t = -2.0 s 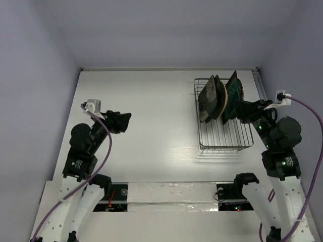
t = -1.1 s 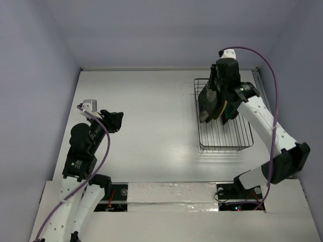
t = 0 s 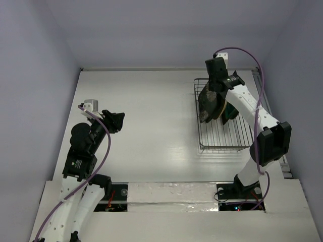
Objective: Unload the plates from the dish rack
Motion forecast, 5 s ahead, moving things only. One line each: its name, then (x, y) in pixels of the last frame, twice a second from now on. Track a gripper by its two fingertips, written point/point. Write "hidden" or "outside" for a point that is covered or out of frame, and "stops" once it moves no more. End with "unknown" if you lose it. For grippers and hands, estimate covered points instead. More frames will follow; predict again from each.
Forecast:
black floral square plate: (208, 99) (208, 99) (208, 99) (208, 93) (198, 82) (149, 90) (128, 99) (129, 105) (129, 107) stops
right gripper: (209, 88)/(216, 89) (208, 89)/(215, 90) (210, 89)/(213, 90) (213, 84)/(216, 86) (210, 77)/(212, 80) (162, 82)/(164, 86) (140, 92)/(142, 96) (140, 98)/(143, 102) (136, 101)/(145, 106) (141, 98)/(150, 103) (171, 88)/(174, 92)

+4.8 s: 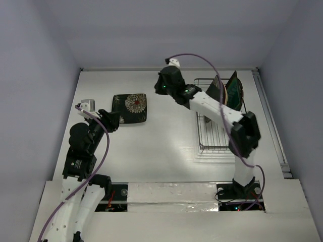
black floral square plate: (212, 99) (212, 99) (212, 99) (213, 99) (214, 99) (222, 86) (159, 85) (142, 97) (131, 104) (130, 106) (131, 108)
right gripper: (155, 87)/(157, 92) (190, 89)/(194, 92) (214, 91)/(222, 92) (213, 92)/(219, 93) (215, 92)/(218, 93) (225, 83)/(228, 84) (172, 84)/(174, 88) (154, 97)/(157, 100) (144, 103)/(146, 106) (140, 102)/(147, 109) (143, 102)/(154, 111)

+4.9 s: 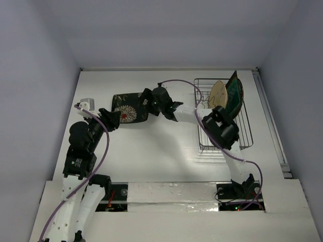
beige round plate with bird pattern: (218, 100) (218, 100) (218, 100) (218, 100) (219, 99) (222, 93) (187, 119) (160, 141) (155, 145) stops
right gripper: (138, 103)/(150, 113) (161, 98)/(167, 104) (196, 97)/(203, 100) (217, 100)/(226, 101) (220, 99)/(225, 99) (223, 92)/(226, 93) (194, 114)/(197, 116) (171, 133)/(174, 135) (167, 137)/(170, 139) (179, 128)/(183, 130) (206, 104)/(211, 108)

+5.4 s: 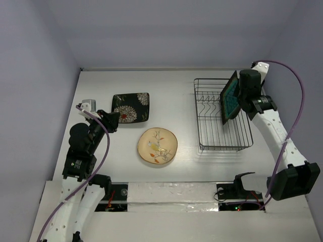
teal square plate with brown rim: (231, 98) (231, 98) (229, 98) (228, 99) (230, 96) (223, 88) (190, 76) (138, 100) (133, 101) (128, 103) (130, 105)
wire dish rack: (223, 114) (223, 114) (221, 114) (215, 111) stops
right gripper: (234, 95)/(242, 96) (230, 96)/(239, 97) (229, 97)/(236, 97) (231, 95)/(234, 96) (232, 92)/(236, 93) (228, 85)/(232, 87) (203, 81)/(206, 85) (151, 99)/(153, 103) (144, 103)/(147, 107) (136, 104)/(143, 110) (143, 100)/(153, 106)

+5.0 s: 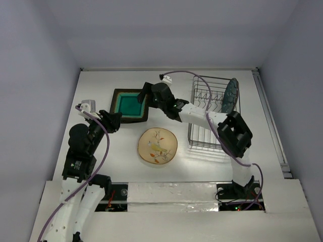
dark blue round plate: (230, 98) (230, 98) (230, 98) (230, 99) (232, 99) (230, 89) (181, 96) (158, 134) (156, 140) (158, 142) (160, 142)
right gripper: (138, 100)/(148, 106) (216, 90)/(225, 95) (223, 97)/(234, 98) (225, 97)/(233, 98) (229, 94)/(233, 95) (231, 86)/(234, 87) (199, 95)/(201, 99) (172, 124)/(174, 126) (169, 129)/(172, 131) (170, 132)/(173, 134) (171, 133)/(177, 134)

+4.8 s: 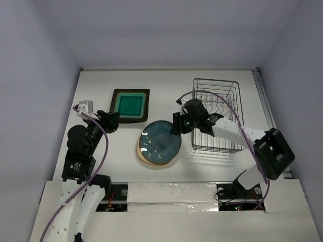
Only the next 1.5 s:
right gripper: (171, 132)/(175, 134) (171, 136)/(182, 134) (174, 124)/(180, 129) (220, 103)/(219, 120)

